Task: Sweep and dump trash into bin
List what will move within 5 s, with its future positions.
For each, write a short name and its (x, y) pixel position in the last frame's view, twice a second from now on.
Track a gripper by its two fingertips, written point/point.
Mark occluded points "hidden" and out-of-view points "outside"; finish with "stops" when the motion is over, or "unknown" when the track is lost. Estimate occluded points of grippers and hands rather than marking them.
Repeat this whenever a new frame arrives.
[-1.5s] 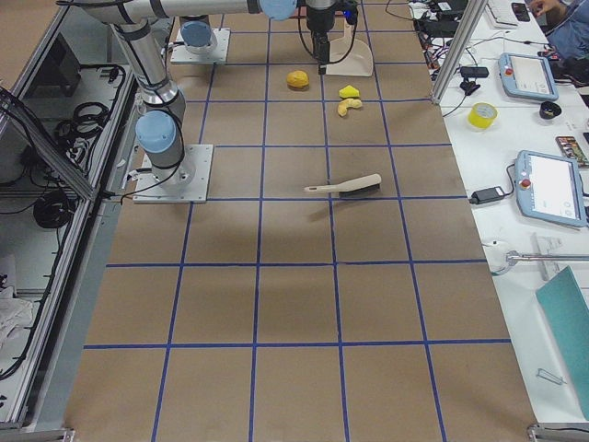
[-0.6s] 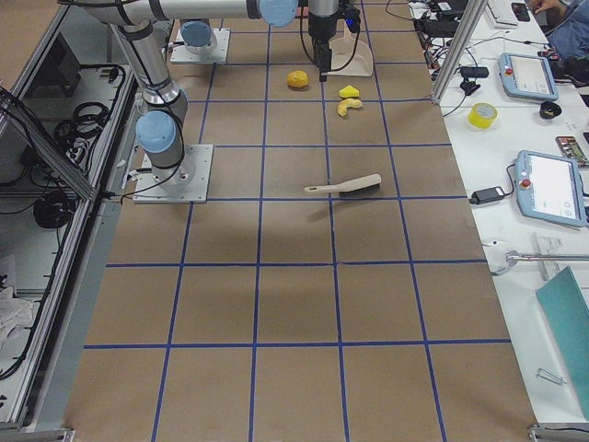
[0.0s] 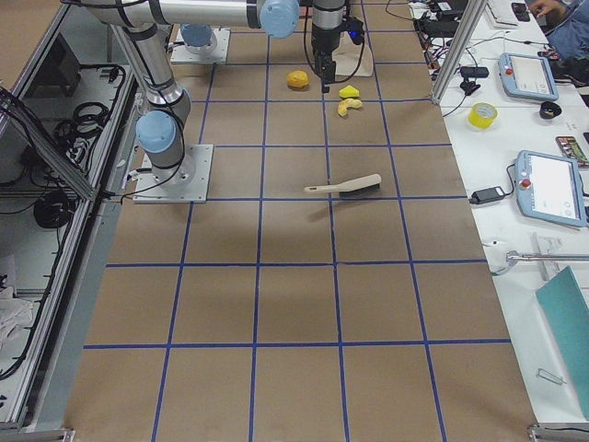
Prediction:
beige hand brush with black bristles: (348, 186) (348, 186) (348, 186) (348, 186) (348, 186) (349, 175) (349, 159) (341, 130) (333, 111) (336, 88) (332, 70)
yellow sponge wedge: (349, 92) (349, 92) (349, 92) (349, 92) (349, 92) (349, 92) (349, 92) (349, 92) (349, 92) (357, 72) (357, 62)
curved pale yellow bread piece: (349, 106) (349, 106) (349, 106) (349, 106) (349, 106) (349, 106) (349, 106) (349, 106) (349, 106) (357, 86) (353, 74)
robot's left gripper: outside outside outside outside outside outside/(332, 1) (357, 7)/(340, 12) (360, 21)/(342, 22) (357, 27)/(341, 27) (353, 30)/(343, 31) (351, 31)/(344, 31)
robot's right gripper: (318, 75)/(325, 92) (316, 106)/(325, 125) (309, 155)/(320, 173) (307, 176)/(319, 192) (310, 184)/(317, 194) (313, 186)/(317, 192) (316, 161)/(319, 167) (306, 126)/(307, 131) (300, 104)/(300, 108) (305, 85)/(305, 89) (303, 54)/(303, 58)

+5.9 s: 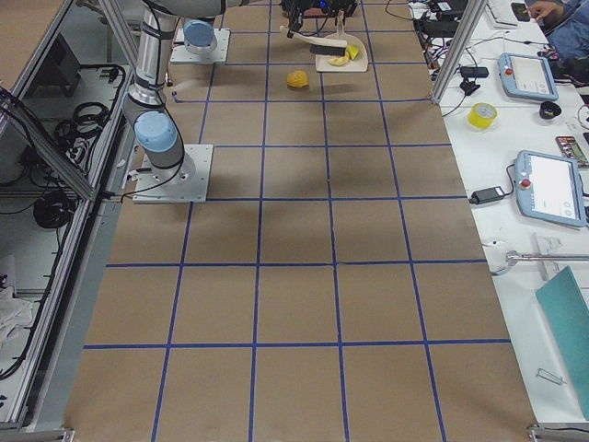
beige hand brush with black bristles: (319, 43) (300, 59) (281, 74) (283, 71) (301, 54) (303, 50) (308, 54) (327, 87) (346, 120) (358, 151) (365, 180)
beige dustpan: (341, 52) (328, 53) (314, 54) (306, 55) (305, 55) (305, 55) (306, 54) (309, 46) (312, 37) hidden hidden
yellow sponge wedge: (352, 52) (338, 53) (325, 54) (317, 54) (316, 52) (316, 53) (318, 56) hidden hidden hidden hidden
curved pale yellow bread piece: (340, 60) (326, 61) (313, 61) (304, 61) (301, 59) (297, 57) (297, 57) hidden hidden hidden hidden
round orange-yellow lump: (297, 79) (297, 79) (297, 79) (301, 68) (306, 48) (303, 40) (302, 40) hidden hidden hidden hidden
robot's left gripper: (342, 26)/(336, 26) (324, 28)/(318, 27) (313, 30)/(307, 29) (308, 30)/(301, 29) (307, 30)/(301, 30) (307, 31)/(301, 30) (308, 31)/(301, 30) (309, 30)/(303, 30) (313, 24)/(306, 24) (316, 3)/(310, 3) outside
robot's right gripper: (289, 34)/(289, 38) (257, 48)/(256, 52) (238, 61)/(235, 64) (257, 58)/(255, 62) (272, 41)/(271, 46) (272, 43)/(271, 47) (276, 44)/(276, 48) (296, 61)/(296, 66) (312, 107)/(312, 112) (326, 152)/(327, 158) (330, 177)/(331, 184)

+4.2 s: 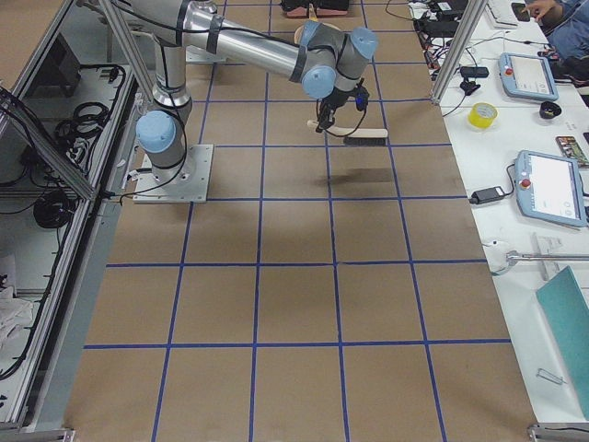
beige hand brush with black bristles: (354, 134) (361, 163) (363, 184) (357, 186) stops
beige dustpan: (313, 33) hidden hidden hidden hidden hidden hidden hidden hidden hidden (363, 11)
robot's left gripper: (314, 18)/(308, 19) outside outside outside outside outside outside outside outside outside outside
robot's right gripper: (318, 126)/(318, 131) (330, 166)/(331, 172) (327, 181)/(328, 187) (325, 182)/(325, 189) (331, 171)/(333, 191) (337, 129)/(342, 149) (329, 83)/(332, 102) (324, 72)/(327, 91) stops

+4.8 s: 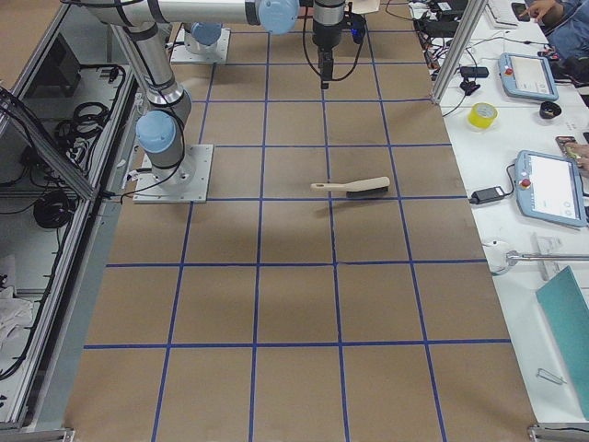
beige dustpan: (363, 4) (363, 20) (363, 36) (363, 50) (359, 59) (357, 64) (357, 65) (355, 62) (353, 60) stops
robot's left gripper: outside outside (358, 13)/(350, 14) (357, 25)/(350, 25) (354, 34)/(347, 34) (353, 39)/(346, 39) (353, 40)/(346, 40) (353, 42)/(346, 42) (354, 39)/(347, 39) (353, 28)/(346, 28) (352, 26)/(345, 26)

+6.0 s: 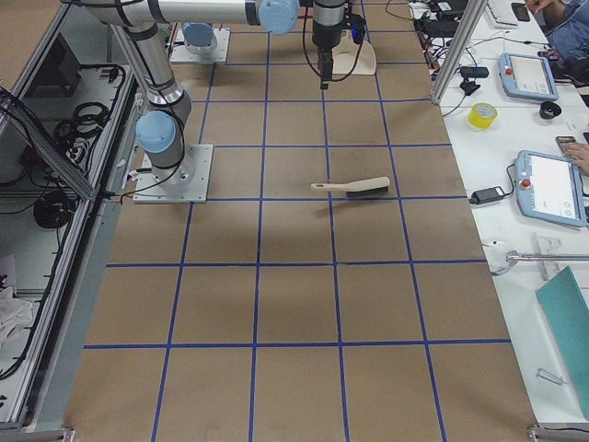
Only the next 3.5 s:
robot's left gripper: (361, 3)/(346, 6) outside/(342, 2) outside/(337, 7) outside/(333, 9) outside/(333, 8) outside/(331, 5) outside outside

